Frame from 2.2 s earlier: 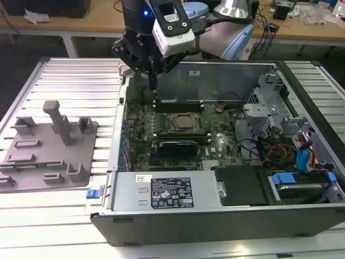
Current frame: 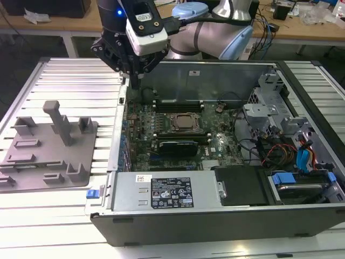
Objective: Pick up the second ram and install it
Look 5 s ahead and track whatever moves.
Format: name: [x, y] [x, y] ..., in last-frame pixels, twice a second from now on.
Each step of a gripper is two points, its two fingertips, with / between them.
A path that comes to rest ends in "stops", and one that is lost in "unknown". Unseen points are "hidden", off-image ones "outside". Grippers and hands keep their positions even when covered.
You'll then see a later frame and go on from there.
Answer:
gripper: [137, 95]/[137, 95] [128, 95]/[128, 95] [117, 95]/[117, 95] [109, 95]/[109, 95] [101, 95]/[101, 95] [92, 96]/[92, 96] [81, 96]/[81, 96] [69, 96]/[69, 96] [56, 97]/[56, 97] [44, 98]/[44, 98] [34, 100]/[34, 100]

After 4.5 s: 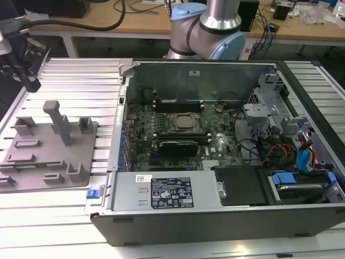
gripper: [44, 98]/[44, 98] [34, 100]/[34, 100] [28, 103]/[28, 103] [21, 105]/[21, 105] [19, 109]/[19, 109] [17, 118]/[17, 118] [17, 124]/[17, 124] stops

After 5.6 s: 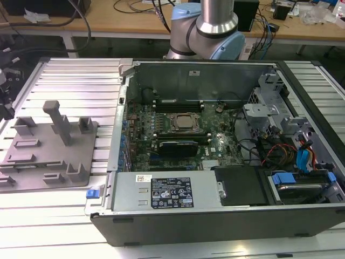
gripper: [16, 125]/[16, 125] [15, 125]/[15, 125] [15, 125]/[15, 125] [14, 126]/[14, 126] [14, 126]/[14, 126] [13, 127]/[13, 127] [13, 127]/[13, 127] [14, 130]/[14, 130] [17, 135]/[17, 135] [18, 138]/[18, 138] [20, 144]/[20, 144]

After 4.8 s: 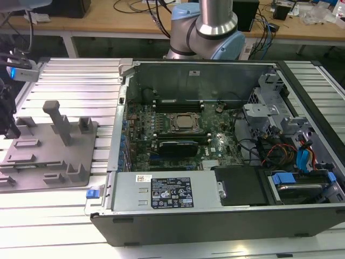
gripper: [19, 142]/[19, 142] [20, 148]/[20, 148] [21, 150]/[21, 150] [21, 154]/[21, 154] [21, 157]/[21, 157] [22, 160]/[22, 160] [23, 164]/[23, 164] [23, 164]/[23, 165] [27, 162]/[25, 169] [28, 166]/[27, 172] [30, 167]/[29, 173]

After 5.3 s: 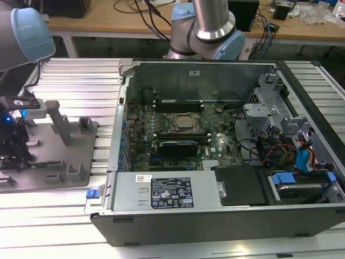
green RAM stick: [31, 165] [31, 165] [31, 164] [31, 164] [31, 164] [31, 165] [29, 162] [27, 158] [25, 153] [22, 147] [19, 141]
gripper: [32, 167]/[30, 174] [31, 169]/[31, 173] [31, 169]/[31, 172] [31, 171]/[31, 171] [31, 171]/[31, 171] [31, 171]/[31, 171] [30, 169]/[30, 169] [26, 164]/[26, 164] [23, 161]/[23, 161] [19, 155]/[19, 155] [15, 150]/[15, 150]

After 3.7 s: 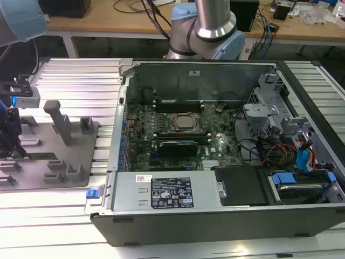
green RAM stick: [26, 156] [24, 150] [21, 144] [18, 138] [15, 132] [14, 125] [13, 117] [11, 109] [8, 99] [5, 88] [6, 84]
gripper: [25, 163]/[25, 163] [21, 158]/[21, 158] [17, 153]/[17, 153] [13, 148]/[13, 148] [7, 141]/[7, 141] [1, 134]/[1, 134] outside outside outside outside outside

